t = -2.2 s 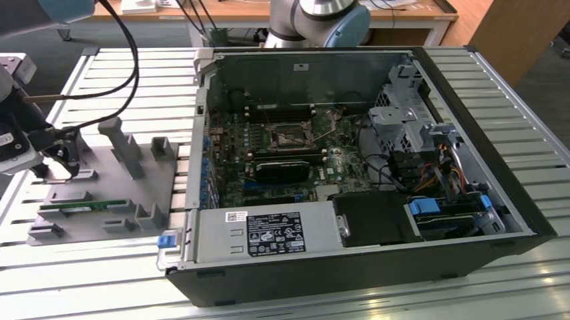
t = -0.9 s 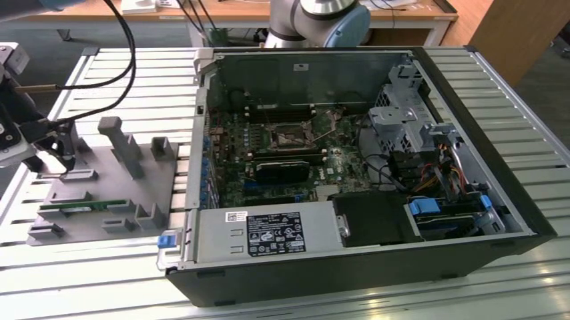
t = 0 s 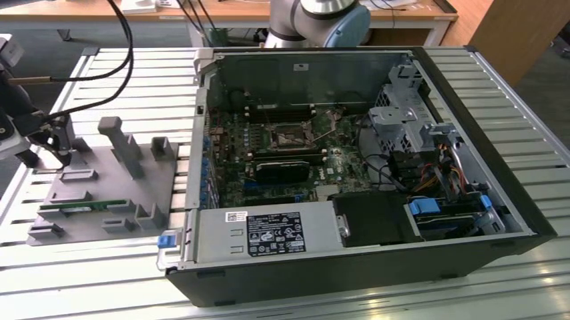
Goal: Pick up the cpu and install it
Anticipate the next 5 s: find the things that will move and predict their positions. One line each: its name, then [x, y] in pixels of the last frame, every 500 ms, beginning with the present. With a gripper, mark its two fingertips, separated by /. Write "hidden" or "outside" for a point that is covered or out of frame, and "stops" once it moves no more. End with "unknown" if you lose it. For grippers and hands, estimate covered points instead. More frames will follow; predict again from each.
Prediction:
square silver CPU: [48, 163] [46, 160] [44, 157] [41, 155] [39, 152] [35, 148] [32, 145] [28, 140] [23, 135] [19, 130] [14, 125]
gripper: [68, 167]/[38, 169] [65, 165]/[36, 167] [63, 162]/[33, 164] [61, 160]/[31, 162] [59, 158]/[29, 160] [57, 156]/[26, 158] [54, 152]/[22, 153] [50, 148]/[18, 149] [46, 143]/[13, 144] [42, 138]/[9, 140] [38, 134]/[4, 135]

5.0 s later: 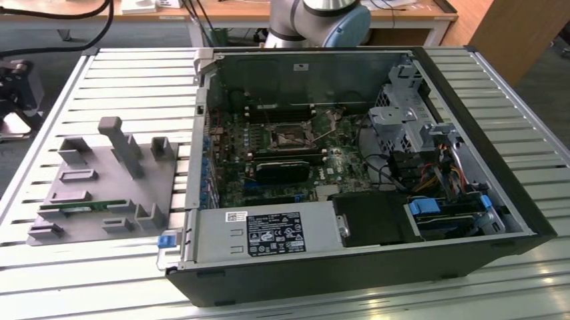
square silver CPU: [14, 125] [10, 120] [6, 115] [2, 110] [0, 107] hidden hidden hidden hidden hidden [3, 85]
gripper: [38, 134]/[4, 135] [34, 129]/outside [30, 124]/outside [26, 119]/outside [20, 114]/outside [15, 107]/outside [9, 101]/outside [5, 96]/outside [12, 96]/outside [22, 96]/outside [28, 95]/outside

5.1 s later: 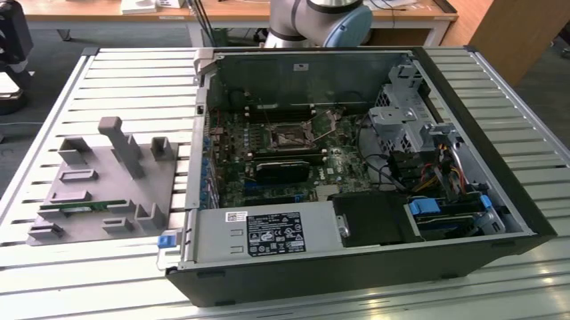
square silver CPU: [3, 85] [0, 80] [0, 76] [0, 73] [3, 72] [6, 71] [8, 70] [11, 70] [17, 69] [24, 69] [32, 68]
gripper: [28, 95]/outside [24, 89]/outside [19, 83]/outside [21, 82]/outside [26, 81]/outside [29, 80]/outside [33, 80]/outside [37, 79]/outside [41, 79]/[0, 80] [48, 78]/[8, 79] [57, 78]/[17, 79]

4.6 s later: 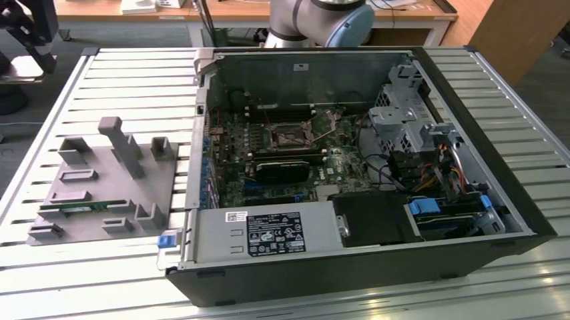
square silver CPU: [26, 69] [32, 67] [36, 65] [44, 64] [53, 63] [60, 63] [67, 63] [73, 63] [79, 63] [86, 62] [92, 62]
gripper: [50, 78]/[10, 79] [58, 78]/[18, 78] [59, 74]/[19, 75] [69, 73]/[29, 74] [77, 73]/[37, 74] [84, 73]/[44, 73] [91, 72]/[52, 73] [97, 72]/[58, 73] [103, 72]/[64, 73] [109, 72]/[71, 73] [116, 72]/[78, 72]

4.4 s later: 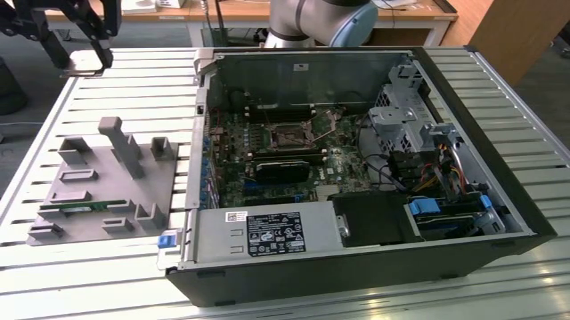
square silver CPU: [85, 62] [91, 62] [98, 62] [104, 61] [111, 61] [118, 61] [125, 61] [131, 61] [137, 61] [144, 61] [151, 60]
gripper: [108, 72]/[69, 73] [115, 72]/[76, 72] [121, 72]/[83, 72] [127, 71]/[89, 72] [134, 71]/[96, 72] [141, 71]/[103, 72] [148, 71]/[110, 72] [154, 71]/[116, 71] [159, 71]/[122, 71] [166, 70]/[129, 71] [175, 70]/[138, 70]

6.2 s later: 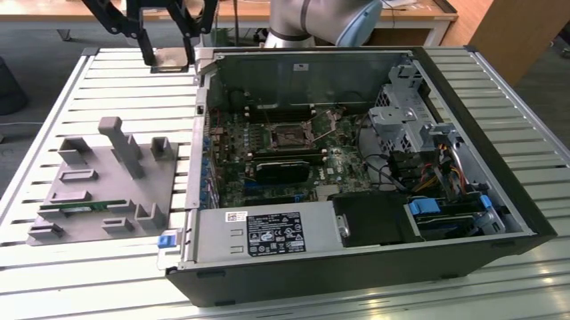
square silver CPU: [169, 60] [175, 60] [181, 60] [187, 60] [191, 60] [195, 60] [198, 60] [201, 60] [204, 60] [208, 60] [211, 60]
gripper: [191, 68]/[155, 69] [197, 68]/[161, 69] [202, 69]/[167, 69] [208, 69]/[173, 69] [212, 69]/[177, 69] [215, 69]/[180, 69] [218, 69]/[183, 70] [221, 69]/[187, 70] [224, 69]/[190, 70] [227, 69]/[194, 70] [231, 69]/[198, 70]

